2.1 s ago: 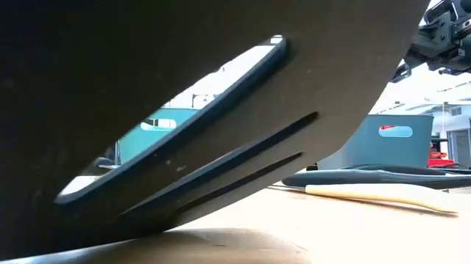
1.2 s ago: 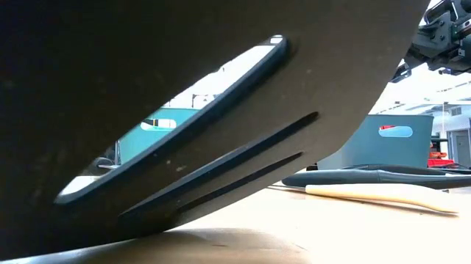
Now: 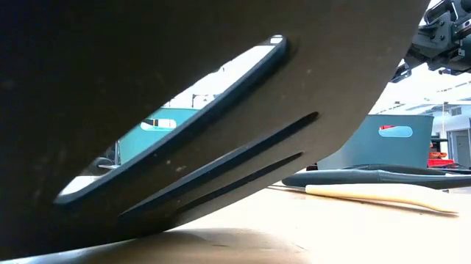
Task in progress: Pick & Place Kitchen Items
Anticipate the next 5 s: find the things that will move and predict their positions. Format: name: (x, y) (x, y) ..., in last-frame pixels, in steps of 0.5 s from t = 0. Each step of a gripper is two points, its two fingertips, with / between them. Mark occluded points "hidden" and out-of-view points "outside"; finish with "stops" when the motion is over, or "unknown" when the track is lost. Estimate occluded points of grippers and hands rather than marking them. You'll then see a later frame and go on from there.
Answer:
robot's left gripper: (125, 66)/(124, 65) (125, 66)/(124, 65) (125, 66)/(124, 65) (125, 66)/(124, 65) (125, 66)/(124, 65) (125, 66)/(124, 65) (125, 65)/(124, 65) (125, 63)/(124, 62) (125, 55)/(124, 54) (127, 58)/(126, 57) (144, 39)/(144, 39)
robot's right gripper: (387, 34)/(386, 35) (387, 34)/(386, 35) (387, 34)/(386, 35) (387, 34)/(386, 35) (387, 34)/(386, 35) (387, 34)/(386, 35) (387, 34)/(386, 35) (387, 34)/(386, 35) (388, 28)/(386, 29) (387, 28)/(386, 29) (375, 43)/(374, 44)

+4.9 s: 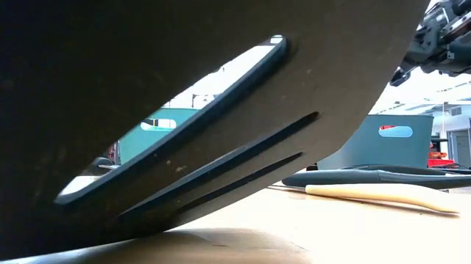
black slotted spatula: (180, 106) (180, 106) (180, 106) (180, 106) (185, 105) (191, 105) (156, 70) (103, 13) (137, 9) (199, 30) (179, 73)
robot's left gripper: (142, 38)/(142, 38) (107, 74)/(96, 67) outside outside outside outside outside (67, 46)/(48, 43) outside (168, 30)/(165, 35) (159, 48)/(155, 51)
robot's right gripper: (375, 42)/(374, 43) (375, 44)/(374, 45) (375, 44)/(374, 45) (369, 50)/(368, 51) stops

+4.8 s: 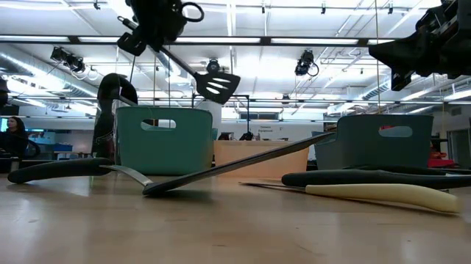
black slotted spatula: (184, 65) (172, 86) (162, 106) (157, 117) (153, 128) stops
robot's left gripper: (161, 44)/(157, 48) (156, 57)/(151, 60) (154, 84)/(148, 86) (149, 105)/(143, 106) (158, 104)/(144, 108) (164, 60)/(156, 66) outside (156, 24)/(156, 24) (149, 50)/(149, 50) (146, 48)/(146, 48) (147, 42)/(146, 42)
robot's right gripper: (369, 50)/(368, 51) (369, 53)/(368, 54) (369, 54)/(368, 55) (369, 54)/(368, 55) (368, 55)/(368, 56) (368, 56)/(368, 57) (369, 55)/(368, 56) (369, 55)/(368, 56) (369, 59)/(368, 60) (369, 32)/(369, 32) (382, 17)/(381, 17)

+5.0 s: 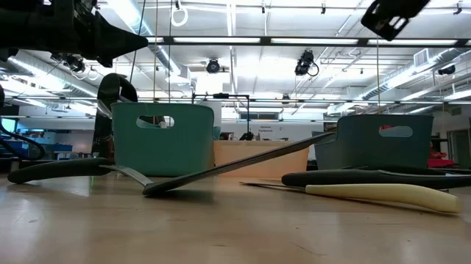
cream-handled knife: (368, 194) (368, 194) (368, 194) (368, 194) (366, 194) (364, 194) (356, 134) (349, 29) (348, 22) (348, 15) (327, 31)
robot's right gripper: (382, 17)/(381, 17) (424, 91)/(409, 115) (392, 174)/(394, 180) (400, 182)/(408, 186) (417, 237)/(417, 230) (416, 218)/(416, 216) (395, 183)/(397, 183) (348, 29)/(350, 37) outside (362, 3)/(355, 13) (312, 27)/(313, 33)

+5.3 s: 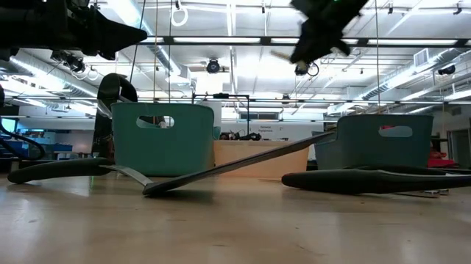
cream-handled knife: (296, 62) (284, 132) hidden hidden hidden hidden hidden hidden hidden hidden hidden
robot's right gripper: (288, 66)/(292, 69) (257, 134)/(262, 137) (270, 150)/(276, 152) (267, 156)/(273, 158) (264, 168)/(270, 169) (261, 166)/(271, 169) (246, 40)/(249, 44) outside (339, 30)/(339, 31) (383, 98)/(386, 100) (422, 147)/(428, 143)

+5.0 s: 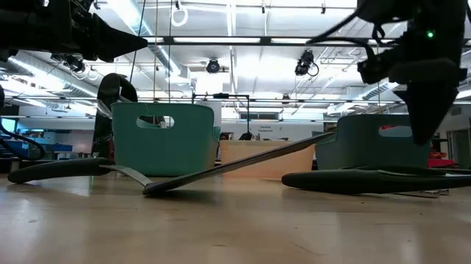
black serving spoon: (419, 172) (419, 172) (418, 172) (393, 106) (369, 40) (354, 67) (351, 109) (353, 126) (352, 136) (352, 145) (353, 147)
robot's right gripper: (422, 147)/(428, 143) (450, 192)/(456, 186) (441, 192)/(441, 190) (409, 158)/(411, 158) (315, 13)/(316, 16) (329, 53)/(332, 54) (333, 113)/(336, 113) (336, 134)/(339, 135) (335, 148)/(338, 148) (324, 131)/(333, 134) (326, 59)/(327, 61)

